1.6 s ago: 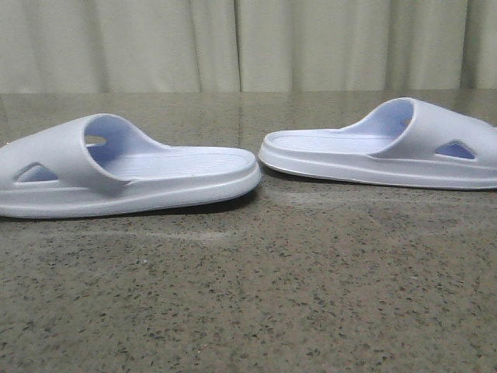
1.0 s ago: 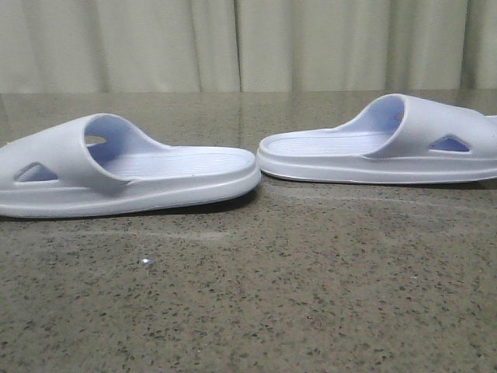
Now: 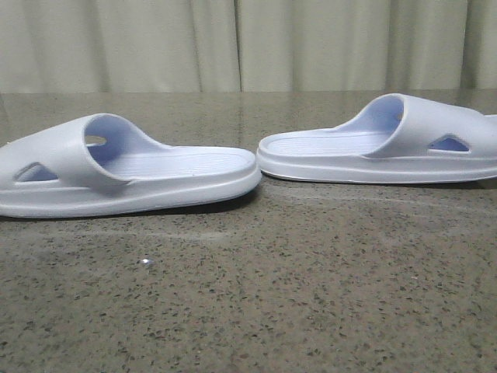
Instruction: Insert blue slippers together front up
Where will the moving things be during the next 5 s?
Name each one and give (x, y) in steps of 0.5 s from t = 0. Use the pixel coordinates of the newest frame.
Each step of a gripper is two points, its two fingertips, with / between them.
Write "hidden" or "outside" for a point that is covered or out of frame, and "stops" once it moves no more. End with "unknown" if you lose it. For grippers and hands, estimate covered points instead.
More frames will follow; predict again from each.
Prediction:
pale blue slipper: (116, 173) (116, 173) (107, 130) (98, 87) (98, 74) (98, 73) (104, 41) (111, 43) (111, 48) (105, 82) (103, 75)
pale blue slipper: (388, 145) (388, 145) (381, 113) (374, 81) (367, 41) (372, 8) (336, 2) (306, 15) (268, 39) (221, 78) (199, 81)
left gripper: outside outside outside outside outside outside outside (6, 10)/(0, 28) (6, 7)/(0, 25) (22, 6)/(9, 23) (29, 1)/(16, 17)
right gripper: outside outside outside (479, 64)/(488, 79) (473, 12)/(483, 27) outside outside (414, 2)/(422, 18) (375, 37)/(384, 53) (306, 80)/(315, 95) (280, 91)/(289, 104)

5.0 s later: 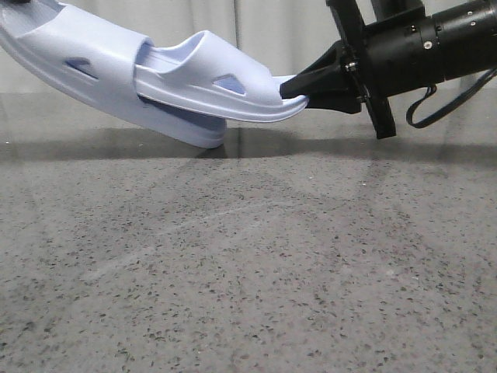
pale blue slipper: (103, 75) (110, 64) (116, 64) (123, 102) (132, 134) (137, 144) stops
pale blue slipper: (199, 81) (213, 71) (225, 69) (225, 96) (225, 109) stops
left gripper: (29, 1)/(16, 17) outside outside (40, 75)/(29, 92) (44, 99)/(33, 114) (24, 65)/(15, 79) outside outside outside outside outside
right gripper: (280, 91)/(289, 104) (302, 65)/(310, 82) (327, 39)/(334, 59) (361, 14)/(367, 34) (378, 7)/(385, 28) (394, 5)/(401, 22) outside outside outside outside outside

